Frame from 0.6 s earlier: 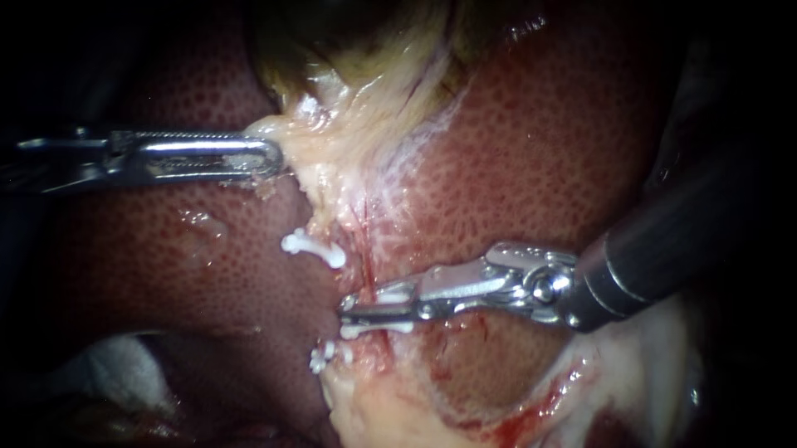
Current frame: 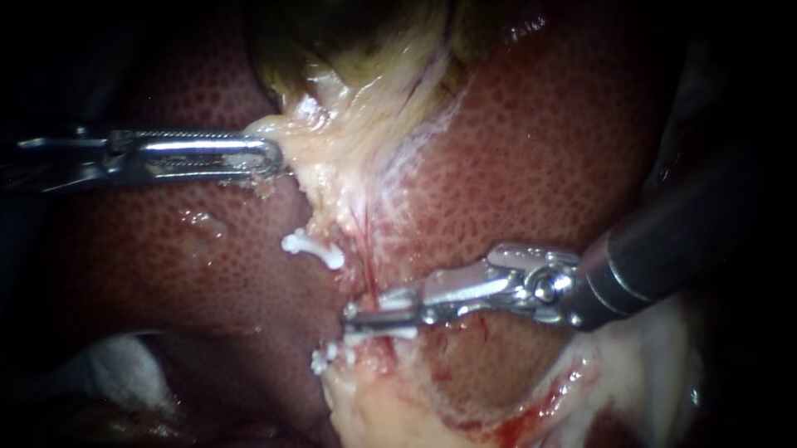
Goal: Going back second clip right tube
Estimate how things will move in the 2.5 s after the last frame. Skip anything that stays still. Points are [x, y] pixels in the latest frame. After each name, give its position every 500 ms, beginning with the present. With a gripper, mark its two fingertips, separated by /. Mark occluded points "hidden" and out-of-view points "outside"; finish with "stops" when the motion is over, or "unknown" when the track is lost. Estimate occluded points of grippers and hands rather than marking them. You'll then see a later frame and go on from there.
white surgical clip: [380, 306] [381, 303] [383, 300] [386, 297] [400, 296] [405, 297]
left gripper: [281, 152]/[279, 165] [281, 152]/[278, 165] [281, 152]/[278, 165] [290, 154]/[287, 168] [336, 164]/[334, 183] [355, 169]/[352, 189]
right gripper: [347, 310]/[344, 326] [393, 281]/[392, 316] [439, 253]/[441, 306] [477, 230]/[481, 297] stops

